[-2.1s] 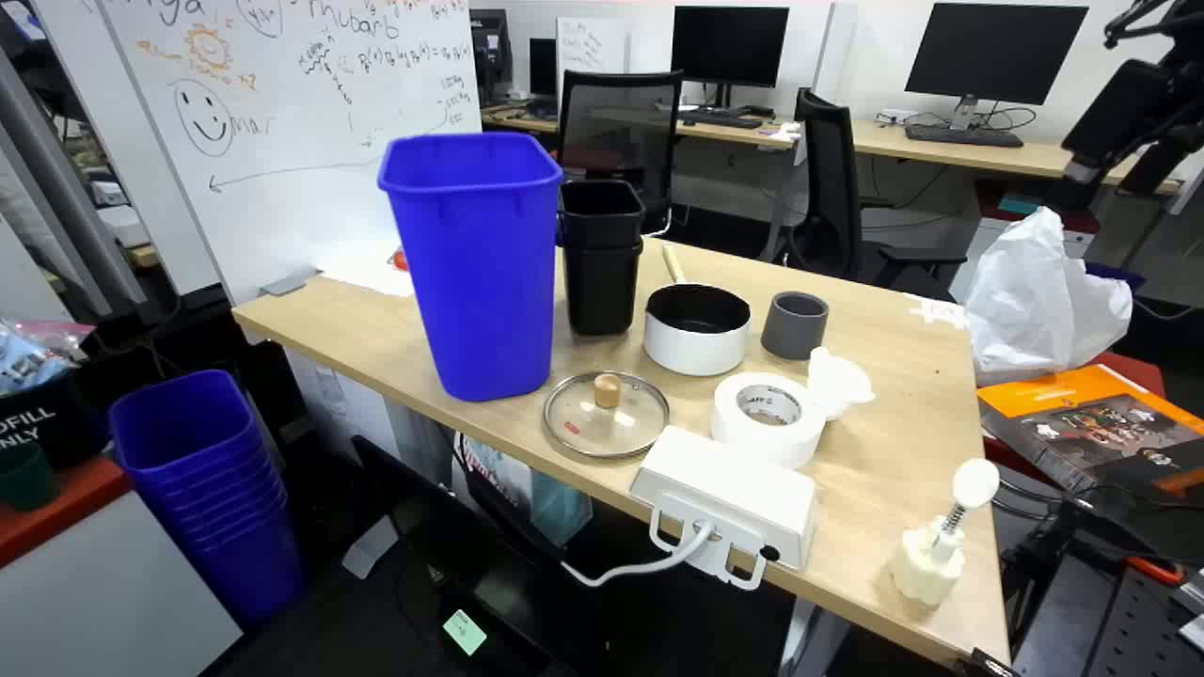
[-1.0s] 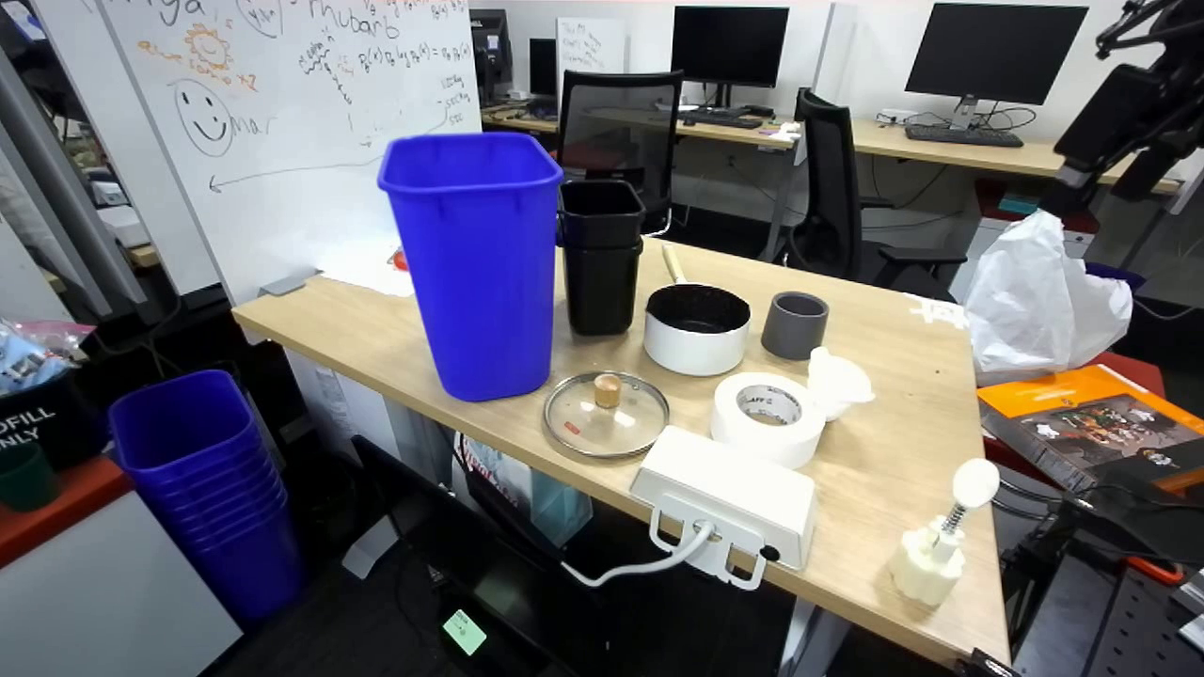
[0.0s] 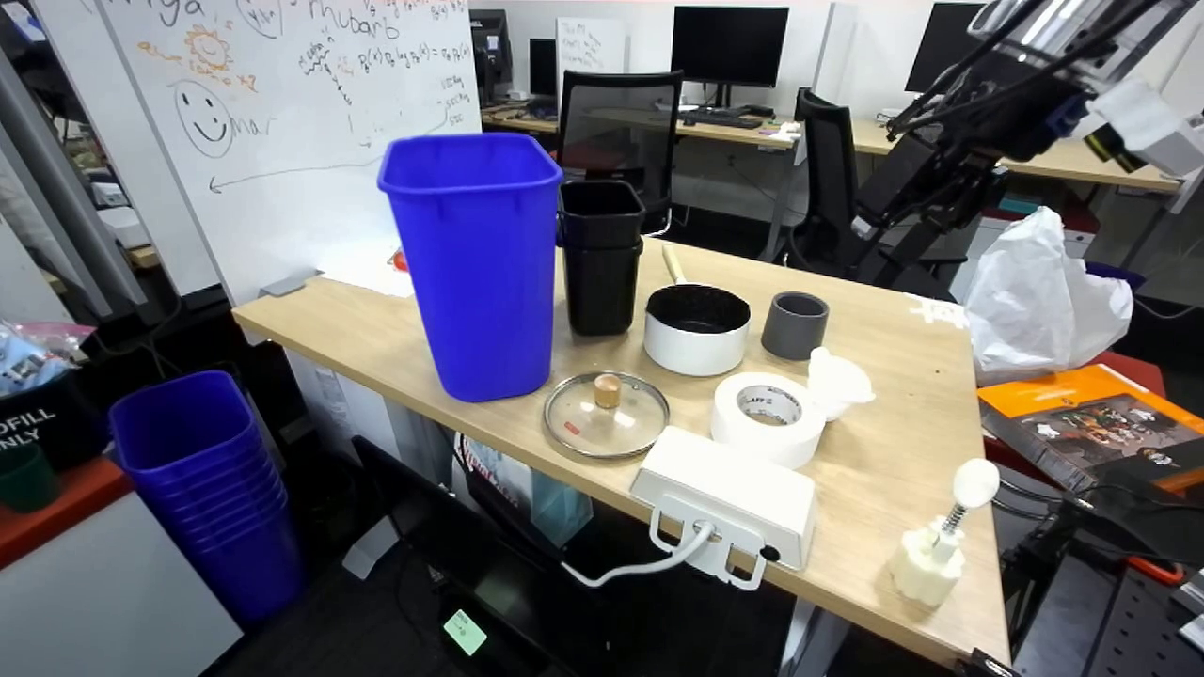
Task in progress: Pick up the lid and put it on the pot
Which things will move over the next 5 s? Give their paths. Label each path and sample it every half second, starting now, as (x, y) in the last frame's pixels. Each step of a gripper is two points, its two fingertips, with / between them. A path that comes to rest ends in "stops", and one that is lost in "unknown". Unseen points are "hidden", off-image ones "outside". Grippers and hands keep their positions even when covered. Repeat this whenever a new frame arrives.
gripper: (895, 259)/(846, 260) (899, 251)/(850, 251) (847, 292)/(817, 298) (805, 356)/(814, 383) (788, 359)/(806, 396) (788, 359)/(806, 395) (788, 359)/(806, 395) (789, 354)/(816, 395) (770, 342)/(808, 389) (718, 346)/(760, 404) (684, 352)/(720, 410)

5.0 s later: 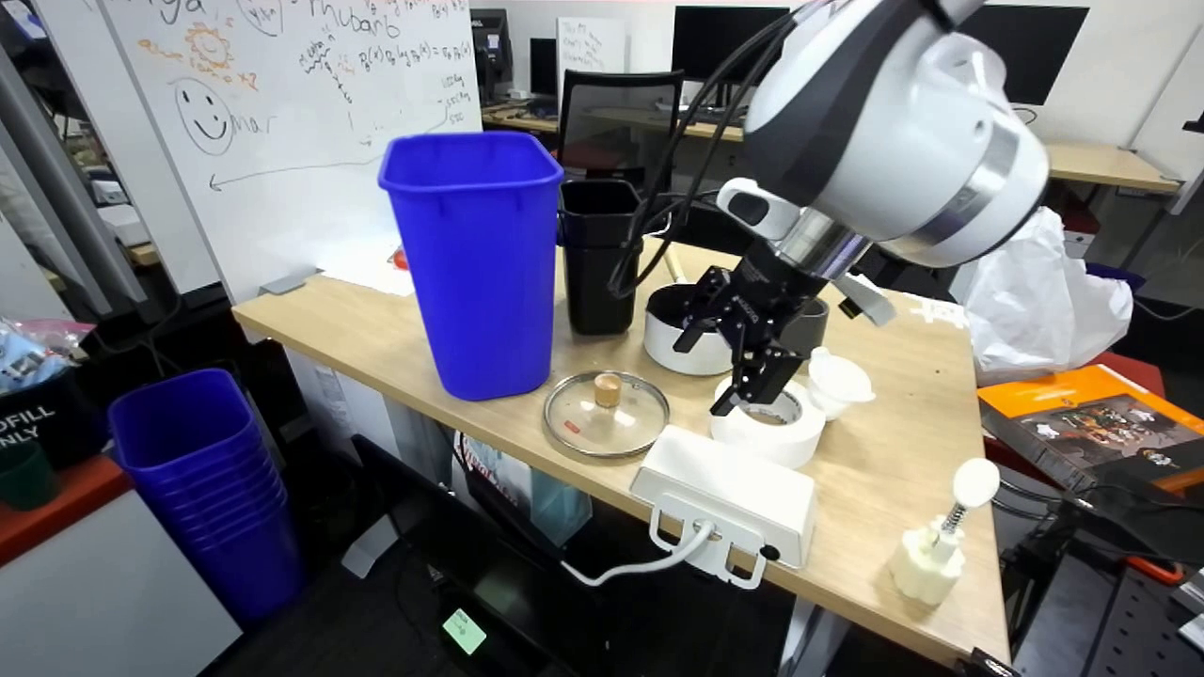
glass lid with wooden knob: (606, 412) (606, 412) (606, 412) (606, 412) (606, 412) (606, 412) (606, 412) (604, 411) (601, 408) (597, 403) (584, 382)
gripper: (684, 352)/(720, 410) (665, 357)/(697, 414) (665, 357)/(696, 414) (660, 354)/(692, 410) (639, 363)/(670, 417) (612, 352)/(639, 402) (600, 351)/(624, 401) (588, 359)/(609, 407) (587, 372)/(600, 400) (586, 377)/(596, 398) (565, 348)/(574, 368)

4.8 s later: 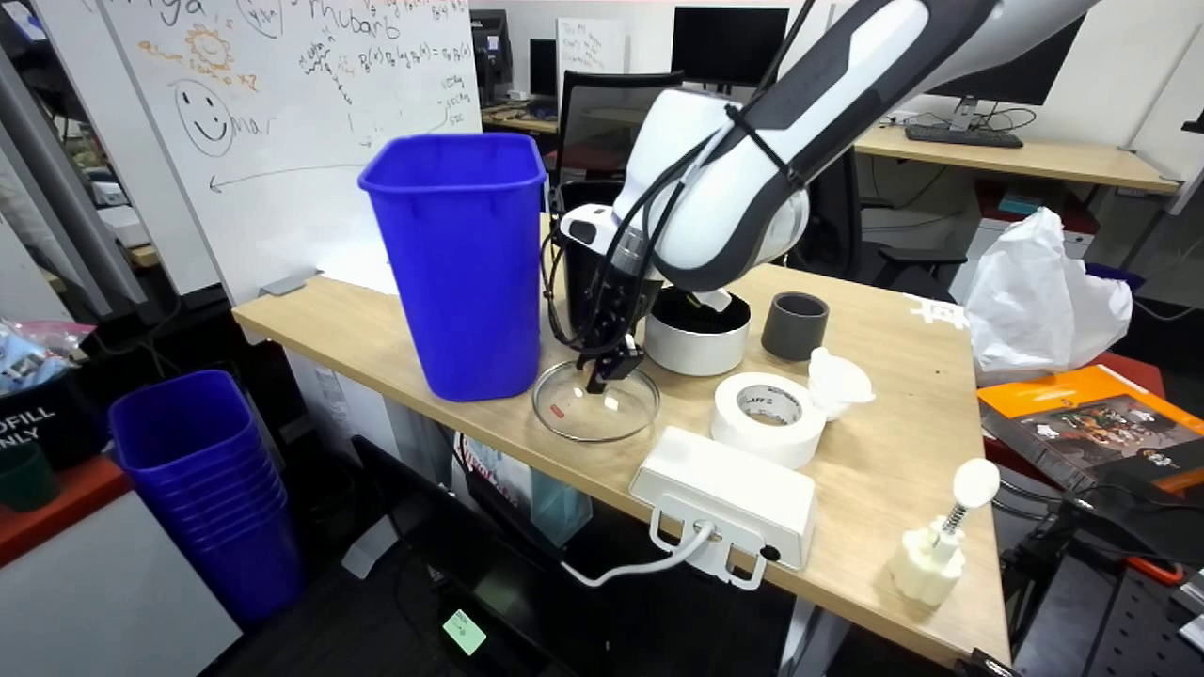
glass lid with wooden knob: (595, 397) (573, 361) (612, 328) (640, 292) (681, 252) (684, 249) (688, 251) (698, 251) (715, 254) (727, 278) (729, 292)
gripper: (582, 368)/(593, 388) (560, 329)/(568, 349) (604, 303)/(613, 319) (625, 264)/(635, 281) (672, 221)/(680, 239) (670, 221)/(677, 239) (670, 222)/(677, 240) (686, 222)/(692, 240) (704, 226)/(705, 243) (717, 250)/(717, 267) (725, 262)/(723, 280)

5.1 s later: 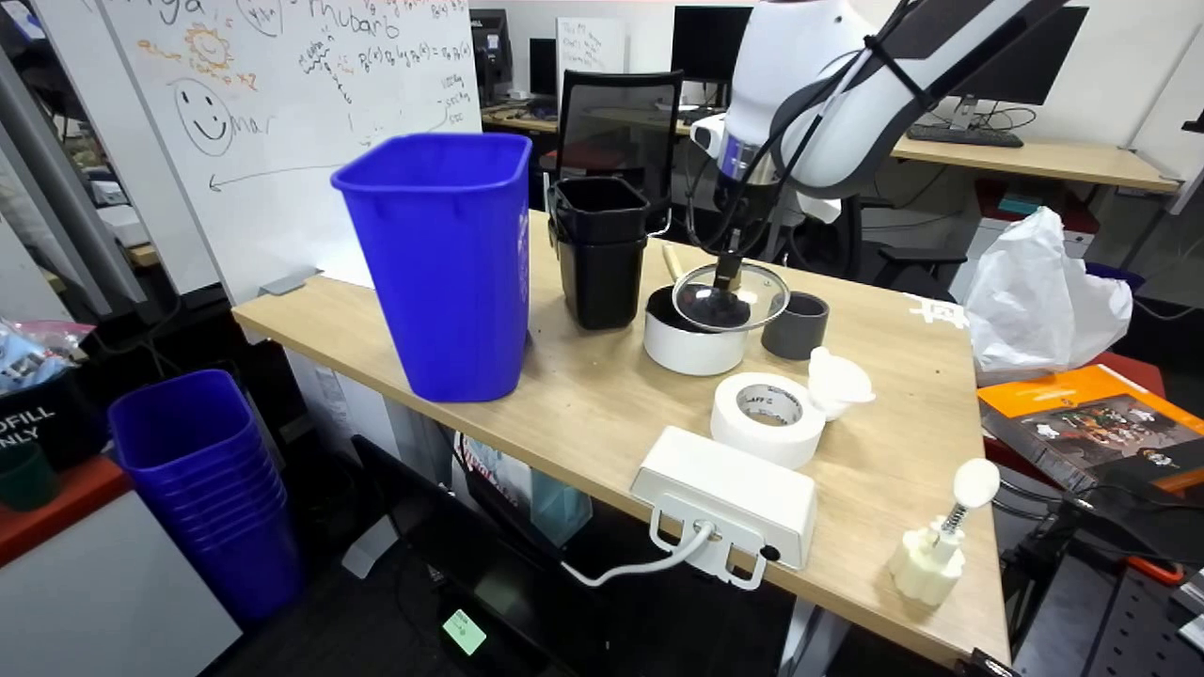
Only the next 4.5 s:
glass lid with wooden knob: (730, 295) (701, 295) (694, 293) (702, 299) stops
gripper: (722, 267)/(720, 285) (699, 268)/(696, 286) (692, 266)/(689, 284) (699, 270)/(695, 287) (707, 274)/(699, 299) (709, 265)/(698, 300) (706, 279)/(701, 298) (709, 279)/(704, 299) (686, 246)/(689, 286) (676, 228)/(684, 268)

